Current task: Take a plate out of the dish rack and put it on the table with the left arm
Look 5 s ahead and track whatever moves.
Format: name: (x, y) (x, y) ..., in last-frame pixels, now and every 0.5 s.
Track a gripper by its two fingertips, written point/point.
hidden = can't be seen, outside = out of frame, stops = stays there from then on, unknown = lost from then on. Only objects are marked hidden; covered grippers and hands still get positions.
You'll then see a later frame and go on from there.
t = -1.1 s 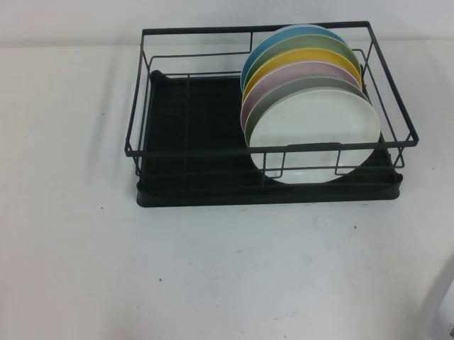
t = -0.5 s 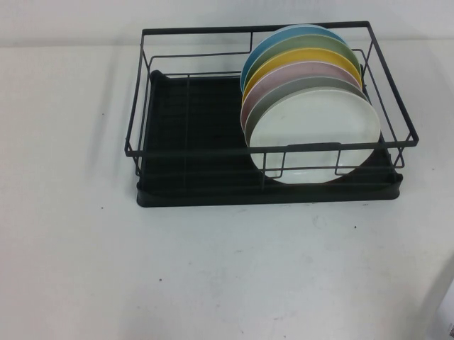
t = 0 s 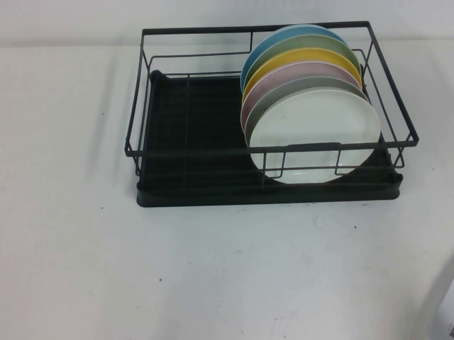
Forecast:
white plate: (315, 135) (315, 135) (315, 135) (315, 135) (315, 135) (315, 131) (314, 115) (306, 75) (340, 231) (270, 268) (249, 260)
robot's left gripper: outside outside (86, 21)/(86, 21) (249, 75)/(258, 93) (292, 90)/(304, 117) (295, 102)/(306, 122) (300, 68)/(302, 74) (265, 34)/(271, 37) (291, 190)/(295, 191) (235, 248)/(240, 250) (198, 234)/(216, 242)

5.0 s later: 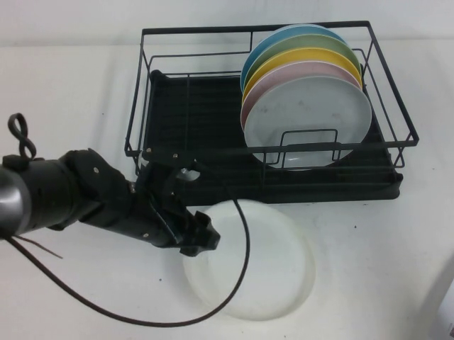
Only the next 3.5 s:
robot's left gripper: (198, 234)/(216, 242) (150, 184)/(161, 192) (93, 267)/(93, 267) (49, 320)/(49, 320) (3, 295)/(3, 295) outside stops

